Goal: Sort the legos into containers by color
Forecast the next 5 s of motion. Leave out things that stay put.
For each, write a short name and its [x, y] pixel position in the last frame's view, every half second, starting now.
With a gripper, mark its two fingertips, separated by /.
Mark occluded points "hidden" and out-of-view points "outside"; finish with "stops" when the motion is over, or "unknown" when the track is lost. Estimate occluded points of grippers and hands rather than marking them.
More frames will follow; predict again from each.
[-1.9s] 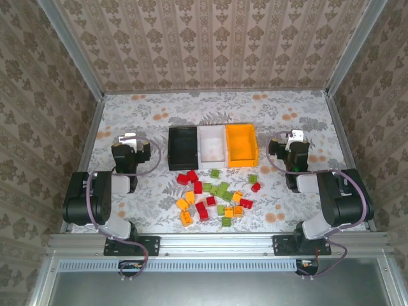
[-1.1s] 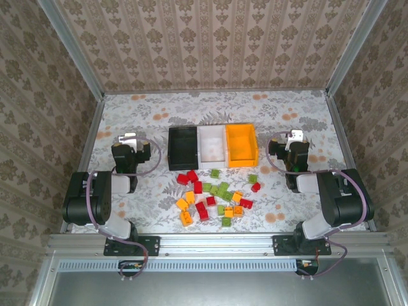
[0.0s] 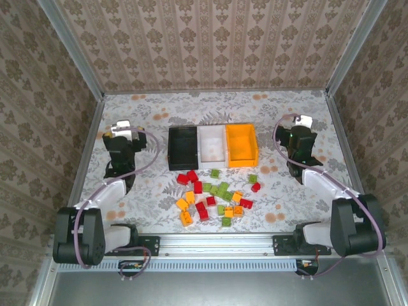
green lego brick: [252, 178] [252, 178] [252, 178] hidden hidden hidden hidden hidden [237, 143] stops
robot's left gripper: [113, 132]/[137, 129] [104, 143]/[121, 127] [122, 139]/[137, 126] [152, 157]/[170, 150] [148, 158]/[166, 150] [148, 159]/[166, 151] [150, 162]/[168, 154] [150, 163]/[169, 156] [152, 168]/[169, 161] stops
robot's right gripper: [281, 126]/[304, 131] [283, 139]/[301, 153] [256, 158]/[277, 163] [247, 175]/[263, 176] [248, 177]/[257, 177] [246, 160]/[253, 160] [237, 139]/[246, 139] [236, 138]/[253, 139] [250, 181]/[268, 184] [250, 185]/[262, 187] [249, 180]/[256, 181]

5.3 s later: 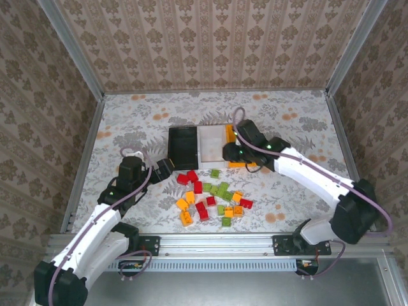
long yellow lego brick: [186, 218] [186, 218] [186, 218] [186, 218] hidden hidden hidden hidden hidden [181, 151] [180, 150]
robot's left gripper: [152, 171]/[169, 163] [150, 172]/[168, 164] [145, 171]/[164, 164] [133, 170]/[152, 161] [128, 168]/[148, 158] [127, 168]/[147, 158] [129, 168]/[148, 158] [133, 166]/[152, 157] [146, 175]/[164, 167] [163, 183]/[181, 180] [171, 203]/[189, 207]
robot's right gripper: [226, 153]/[233, 154] [203, 144]/[210, 143] [201, 150]/[217, 147] [186, 204]/[200, 193] [178, 222]/[190, 209] [182, 221]/[191, 211] [185, 218]/[191, 212] [187, 181]/[194, 177] [178, 142]/[185, 140] [177, 144]/[193, 140] [201, 148]/[218, 146]

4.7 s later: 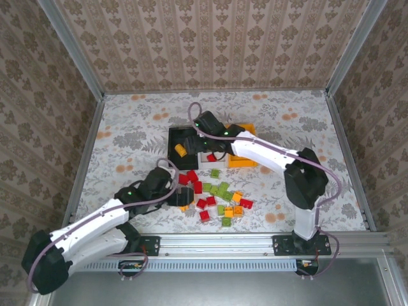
yellow lego brick: [182, 204] hidden hidden hidden hidden hidden [182, 158] stops
robot's left gripper: [173, 193]/[191, 194] [171, 201]/[188, 206] [177, 199]/[186, 202] [172, 166]/[181, 167] [176, 143]/[186, 143] [179, 142]/[197, 145] [181, 192]/[198, 196] [185, 194]/[197, 196] [183, 183]/[189, 184] [179, 144]/[186, 144] [177, 134]/[198, 133]
robot's right gripper: [189, 146]/[206, 143] [205, 149]/[222, 148] [210, 145]/[227, 144] [219, 146]/[237, 146] [226, 148]/[243, 149] [229, 147]/[246, 148] [229, 149]/[247, 150] [232, 147]/[249, 148] [233, 146]/[250, 148] [236, 152]/[253, 154] [235, 170]/[252, 171]

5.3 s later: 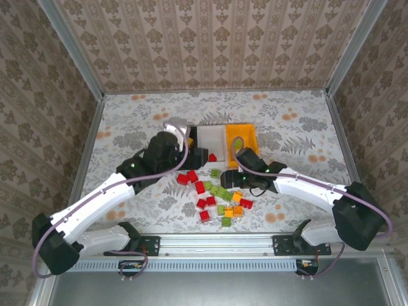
green lego brick: [215, 173] hidden hidden hidden hidden hidden [241, 154] stops
robot's left gripper: [183, 146]/[205, 150] [163, 174]/[185, 176] [159, 176]/[181, 176] [159, 177]/[180, 176] [158, 177]/[180, 176] [161, 180]/[181, 179] [190, 200]/[208, 208] [200, 211]/[211, 218] [203, 199]/[211, 204] [209, 145]/[217, 147] [209, 141]/[226, 145]
robot's right gripper: [224, 181]/[241, 180] [210, 172]/[227, 173] [209, 171]/[224, 172] [221, 174]/[227, 175] [239, 148]/[246, 149] [233, 140]/[247, 142] [238, 151]/[254, 154] [241, 148]/[257, 152] [244, 147]/[261, 151] [248, 152]/[264, 156] [250, 166]/[266, 170]

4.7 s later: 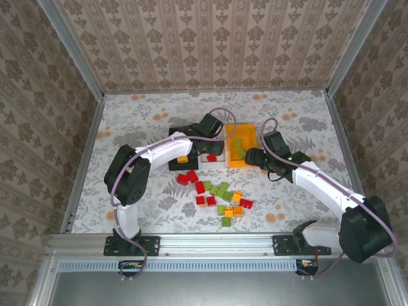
long red lego brick: [246, 203] [246, 203] [247, 204] [251, 204] [254, 204] [249, 196] [223, 160] [214, 150] [215, 154] stops
robot's left gripper: [209, 145]/[219, 148] [208, 137]/[230, 143] [191, 169]/[212, 176] [186, 171]/[208, 176] [182, 172]/[203, 177] [178, 172]/[200, 175] [170, 178]/[191, 180] [174, 186]/[195, 189] [193, 196]/[206, 202] [195, 197]/[202, 200] [199, 160]/[205, 162]
robot's right gripper: [250, 157]/[266, 161] [245, 178]/[262, 180] [238, 200]/[255, 199] [249, 195]/[265, 195] [247, 201]/[261, 199] [250, 198]/[255, 197] [215, 151]/[220, 151] [206, 141]/[221, 140] [212, 140]/[229, 140] [216, 139]/[233, 140] [230, 150]/[247, 151]

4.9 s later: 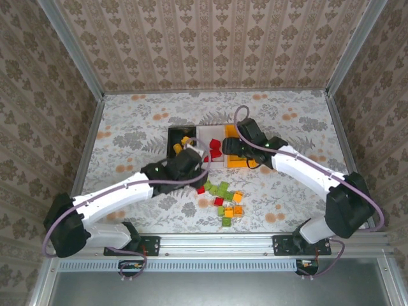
orange-yellow lego brick: [238, 210] [238, 210] [238, 210] [238, 210] hidden hidden hidden hidden [187, 150] [187, 150] hidden
robot's left gripper: [197, 173]/[204, 175] [208, 145]/[216, 146] [210, 138]/[231, 144] [189, 164]/[210, 170] [176, 171]/[199, 174] [165, 177]/[187, 179] [159, 183]/[181, 183] [165, 184]/[184, 186] [171, 183]/[188, 188] [178, 178]/[189, 182] [184, 177]/[193, 180]
robot's right gripper: [227, 145]/[243, 147] [240, 158]/[257, 160] [234, 179]/[251, 179] [230, 209]/[246, 205] [239, 208]/[246, 206] [221, 175]/[227, 173] [181, 141]/[187, 140] [179, 140]/[194, 137] [198, 135]/[213, 135] [202, 132]/[217, 132] [215, 135]/[230, 136]

